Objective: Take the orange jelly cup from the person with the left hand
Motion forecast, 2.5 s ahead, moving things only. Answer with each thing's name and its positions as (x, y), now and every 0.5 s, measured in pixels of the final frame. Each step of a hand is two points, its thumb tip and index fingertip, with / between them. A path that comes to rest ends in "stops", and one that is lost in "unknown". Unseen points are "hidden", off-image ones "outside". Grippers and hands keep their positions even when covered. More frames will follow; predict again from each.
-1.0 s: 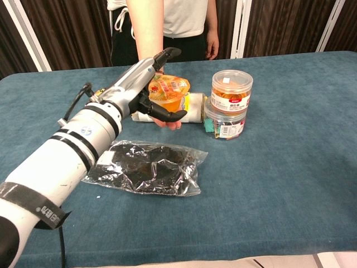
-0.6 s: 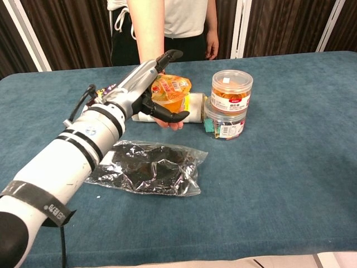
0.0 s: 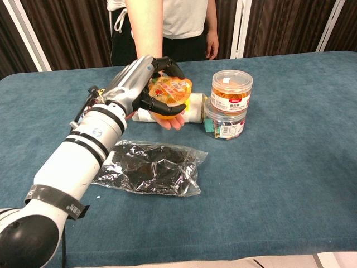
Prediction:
orange jelly cup: (169, 97) (142, 57) (38, 103) (31, 153) (28, 156) (28, 156)
five-fingered robot hand: (186, 106)/(184, 78) (164, 69)/(161, 33) (61, 112)/(60, 82) (52, 160)/(51, 128) (51, 165)/(44, 104) outside
human hand on the left: (125, 118)/(168, 129) (119, 116)/(166, 126) (118, 112)/(165, 124) (116, 106)/(164, 118) (113, 102)/(160, 116) (107, 102)/(151, 117)

